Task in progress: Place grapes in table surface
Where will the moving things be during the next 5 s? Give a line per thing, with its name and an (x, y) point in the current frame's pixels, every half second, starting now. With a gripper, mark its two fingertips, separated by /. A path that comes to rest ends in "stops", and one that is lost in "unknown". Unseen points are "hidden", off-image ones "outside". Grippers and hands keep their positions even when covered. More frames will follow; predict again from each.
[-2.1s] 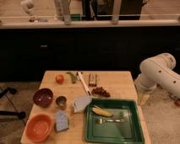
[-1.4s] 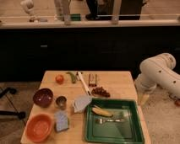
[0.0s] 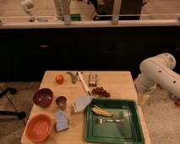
robot's right gripper: (139, 105)/(134, 85) (139, 105)/(134, 85) (133, 104)/(129, 84) (124, 103)/(121, 82) (116, 100)/(114, 80) (111, 98)/(108, 78) (111, 98)/(109, 78) (108, 96)/(107, 77) (112, 91)/(113, 73) (110, 93)/(113, 76) (108, 95)/(110, 79)

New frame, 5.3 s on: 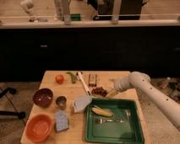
bunch of red grapes: (100, 92) (100, 92) (100, 92) (101, 93) (103, 94) (105, 93) (104, 89) (104, 86) (105, 83) (107, 78) (111, 69)
robot's right gripper: (107, 96)/(109, 80) (102, 97)/(103, 81) (100, 96)/(101, 84) (100, 91)/(101, 88) (103, 91)/(103, 90) (105, 90)/(105, 89) (105, 84)/(105, 83) (104, 81)/(104, 80) (104, 78)/(104, 77) (107, 74)/(107, 73) (112, 65)/(112, 64)

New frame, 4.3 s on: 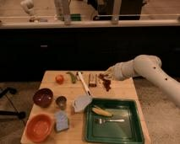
bunch of red grapes: (105, 82) (109, 73) (113, 64) (116, 66) (116, 67) (118, 67) (123, 67) (127, 69) (128, 72) (127, 76) (126, 80)
robot's right gripper: (105, 76)/(105, 75) (110, 68)/(109, 67) (114, 61)/(114, 59) (118, 62)/(118, 61) (117, 62)/(117, 61) (119, 61)/(119, 60) (126, 60)/(126, 59) (130, 64)/(130, 63) (130, 67)/(130, 66) (130, 72)/(130, 71) (128, 76)/(128, 75)

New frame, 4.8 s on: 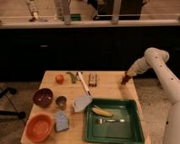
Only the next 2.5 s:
bunch of red grapes: (126, 79) (126, 81) (126, 83) (127, 85) (127, 87) (127, 88)
robot's right gripper: (128, 74)/(129, 73) (127, 78)/(127, 77) (127, 79)/(127, 79) (127, 82)/(128, 79) (127, 86)/(129, 75) (127, 86)/(130, 74)

